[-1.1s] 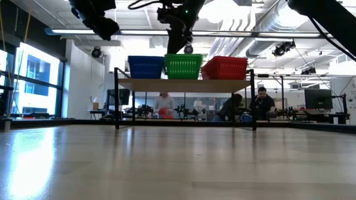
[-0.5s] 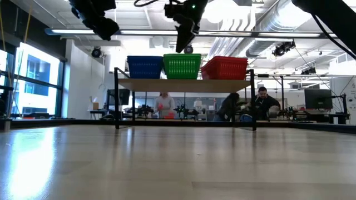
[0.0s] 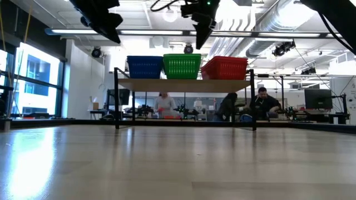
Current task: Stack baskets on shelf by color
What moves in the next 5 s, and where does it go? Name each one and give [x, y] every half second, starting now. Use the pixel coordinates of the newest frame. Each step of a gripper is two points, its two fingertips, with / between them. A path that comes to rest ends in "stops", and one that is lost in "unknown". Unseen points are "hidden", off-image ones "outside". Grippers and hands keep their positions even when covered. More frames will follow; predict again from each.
robot's left gripper: [115, 37]/[118, 38] [120, 40]/[122, 40] [120, 40]/[122, 40] [120, 40]/[122, 40] [120, 40]/[122, 40] [120, 40]/[123, 40] [122, 42]/[124, 40] [112, 28]/[111, 24] [95, 27]/[91, 22] [82, 26]/[75, 21] [80, 32]/[74, 28]
robot's right gripper: [196, 49]/[197, 49] [214, 45]/[216, 45] [235, 46]/[236, 45] [250, 63]/[253, 62] [243, 67]/[246, 67] [244, 65]/[246, 65] [252, 54]/[253, 55] [257, 45]/[256, 48] [263, 46]/[260, 50] [273, 56]/[269, 60] [280, 57]/[276, 60]

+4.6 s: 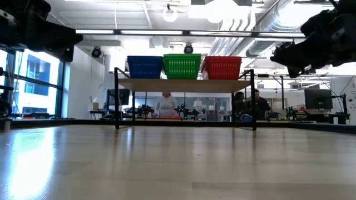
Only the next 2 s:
robot's right gripper: [275, 56]/[272, 59] [278, 60]/[274, 63] [274, 64]/[272, 68] stops

